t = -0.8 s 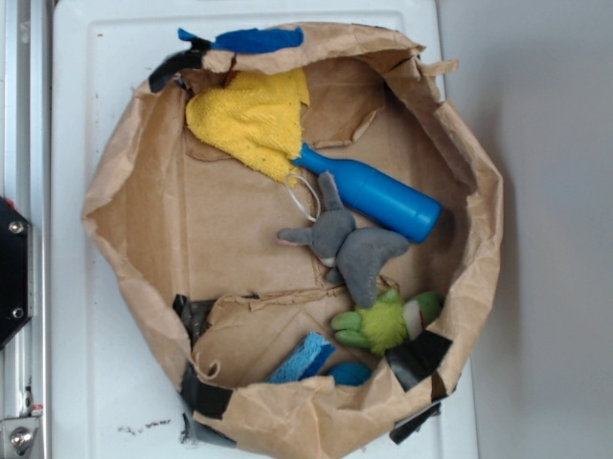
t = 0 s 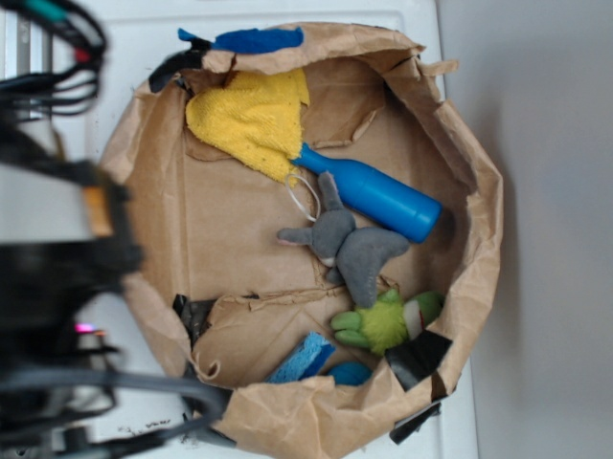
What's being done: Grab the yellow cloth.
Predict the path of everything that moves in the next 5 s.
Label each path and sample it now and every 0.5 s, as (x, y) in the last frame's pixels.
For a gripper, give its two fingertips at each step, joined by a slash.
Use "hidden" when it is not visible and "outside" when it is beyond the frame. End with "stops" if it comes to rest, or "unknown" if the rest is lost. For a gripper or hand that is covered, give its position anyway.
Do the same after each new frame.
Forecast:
robot gripper: outside outside (196, 110)/(259, 196) (176, 110)/(244, 192) (208, 120)/(285, 191) (236, 110)/(324, 166) (222, 115)/(311, 167) (208, 114)/(297, 166) (219, 105)/(308, 156) (240, 123)/(329, 173) (245, 142)/(333, 189)

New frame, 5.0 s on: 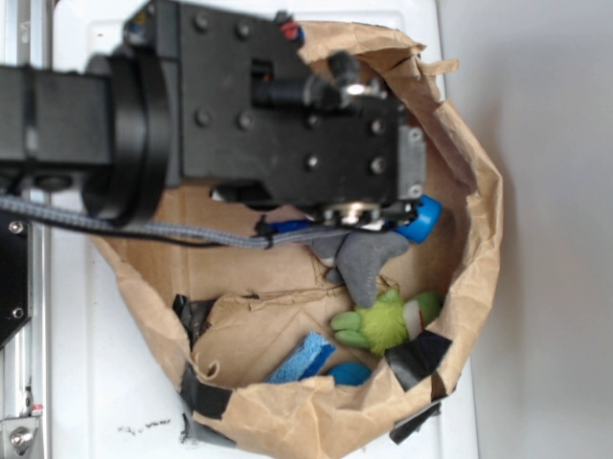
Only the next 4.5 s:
yellow cloth: hidden hidden (255, 120) (255, 120) (257, 122) (260, 125) (264, 130) (272, 175) (235, 217) (218, 235)
robot gripper: (245, 142)/(333, 189) (228, 118)/(316, 168) (218, 96)/(306, 145) (218, 73)/(306, 116) (229, 87)/(303, 123) (243, 107)/(295, 135) (261, 119)/(278, 130) (249, 147)/(268, 160) (252, 184)/(260, 202) (259, 199)/(261, 220)

